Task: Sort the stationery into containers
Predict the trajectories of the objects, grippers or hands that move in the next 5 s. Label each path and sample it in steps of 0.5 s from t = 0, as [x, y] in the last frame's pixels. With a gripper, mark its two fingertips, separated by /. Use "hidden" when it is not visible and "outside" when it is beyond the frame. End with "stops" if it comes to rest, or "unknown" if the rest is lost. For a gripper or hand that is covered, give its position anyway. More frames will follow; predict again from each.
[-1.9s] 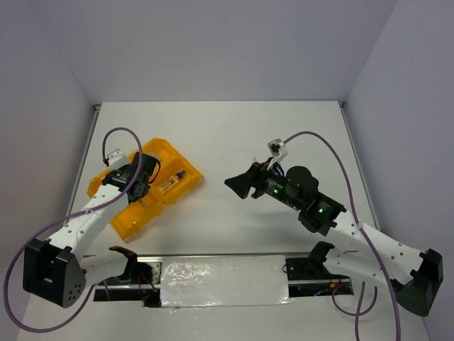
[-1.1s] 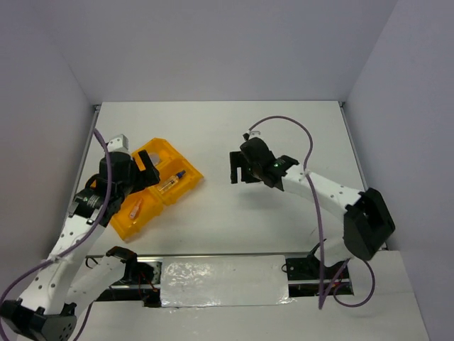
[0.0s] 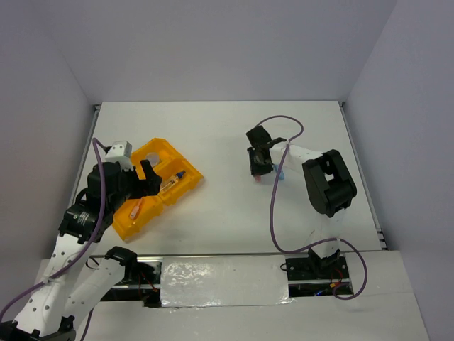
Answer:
pink highlighter: [257, 169] [231, 177] [209, 185] [207, 186] [204, 188] [201, 186] [199, 183] [200, 183] [200, 184] [202, 182] [203, 181]
robot's left gripper: [135, 179]/[160, 177] [176, 174]/[189, 172] [203, 175]/[214, 176] [206, 175]/[207, 175] [202, 177]/[204, 177] [191, 170]/[192, 170] [197, 170]/[198, 170] [201, 174]/[201, 174] [201, 176]/[201, 176] [198, 177]/[202, 177] [193, 190]/[202, 178]
robot's right gripper: [255, 175]/[260, 174] [219, 189]/[224, 187] [210, 196]/[216, 193] [208, 199]/[213, 195] [206, 202]/[212, 198] [201, 213]/[215, 202] [208, 208]/[222, 197] [201, 199]/[213, 195] [196, 191]/[204, 189] [198, 192]/[201, 191] [202, 188]/[206, 188]

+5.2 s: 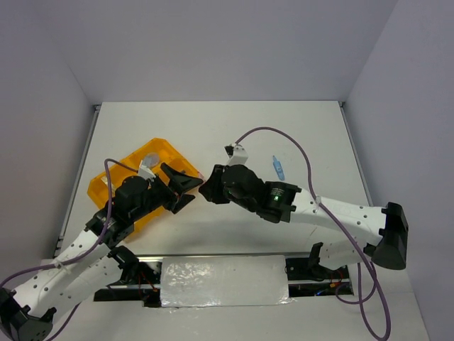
pink highlighter: [204, 180] [195, 185] [184, 190] [184, 190] [185, 190] [182, 184] [173, 175] [168, 174] [160, 184] [151, 193] hidden
robot's left gripper: [194, 195]/[201, 180] [198, 199]/[199, 180] [191, 194]/[191, 179] [184, 181]/[186, 172] [188, 178]/[189, 174] [187, 175]/[188, 172] [181, 168]/[181, 166] [178, 169]/[179, 168] [165, 177]/[169, 175] [127, 185]/[132, 183] [121, 200]/[133, 192]
robot's right gripper: [201, 189]/[205, 189] [188, 194]/[193, 194] [181, 200]/[184, 199] [188, 202]/[191, 201] [189, 202]/[192, 201] [185, 194]/[189, 193] [174, 181]/[177, 180] [172, 184]/[175, 182] [186, 185]/[198, 177] [211, 180]/[225, 173] [224, 186]/[238, 179]

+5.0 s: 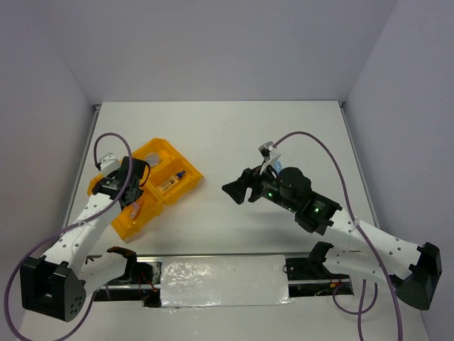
blue highlighter: [278, 168] hidden [278, 168] [275, 174] [272, 180] [250, 188] [222, 197] [216, 198] [211, 199] [198, 185] [194, 179]
robot's left gripper: [123, 198]/[131, 193] [120, 197]/[141, 182] [138, 187]/[161, 181] [144, 185]/[166, 181] [144, 185]/[166, 181] [189, 182]/[204, 183] [209, 175]/[221, 178] [215, 178]/[220, 180] [214, 178]/[214, 178] [202, 179]/[202, 179] [195, 168]/[195, 168]
robot's right gripper: [223, 186]/[238, 179] [236, 175]/[256, 172] [263, 170]/[283, 170] [268, 170]/[284, 170] [272, 175]/[277, 175] [232, 186]/[237, 183] [219, 200]/[224, 197] [215, 199]/[220, 196] [212, 200]/[217, 197] [205, 205]/[211, 200] [207, 217]/[222, 203]

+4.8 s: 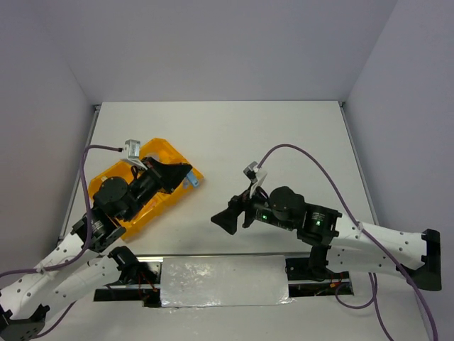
blue highlighter: [191, 177] [198, 184] [205, 190] [206, 186] [207, 181] [204, 181] [202, 178] [197, 181] [189, 188] [185, 192] [184, 189]
robot's left gripper: [190, 165]/[190, 165] [204, 176]/[204, 176] [206, 180]/[206, 180] [203, 181]/[204, 182] [200, 186]/[205, 180] [211, 192]/[211, 180] [207, 193]/[207, 179] [206, 192]/[205, 176] [200, 191]/[199, 178] [184, 181]/[186, 172] [184, 179]/[186, 173]
robot's right gripper: [212, 217]/[227, 203] [203, 208]/[213, 202] [200, 202]/[204, 201] [201, 202]/[203, 201] [203, 193]/[206, 193] [199, 197]/[202, 197] [198, 192]/[201, 191] [191, 194]/[194, 193] [182, 200]/[184, 199] [185, 209]/[187, 208] [185, 209]/[188, 208]

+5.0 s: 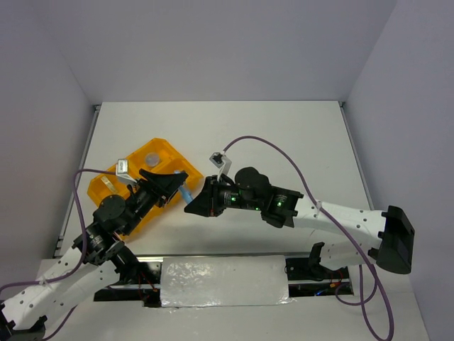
blue highlighter: [184, 189] [184, 189] [183, 185] [175, 177] [165, 185] hidden hidden [138, 214] stops
robot's left gripper: [184, 179]/[187, 173] [184, 177]/[185, 175] [184, 173]/[185, 171] [179, 172]/[180, 171] [164, 179]/[166, 177] [144, 187]/[148, 184] [125, 196]/[129, 193] [116, 203]/[138, 188] [108, 169]/[136, 161] [74, 197]/[105, 188] [67, 204]/[98, 194]
robot's right gripper: [185, 209]/[187, 208] [187, 209]/[189, 208] [185, 205]/[188, 204] [175, 189]/[177, 188] [166, 188]/[173, 185] [198, 177]/[210, 172] [226, 186]/[238, 179] [235, 191]/[248, 182] [301, 165]/[327, 164] [344, 186]/[371, 184] [344, 194]/[370, 191]

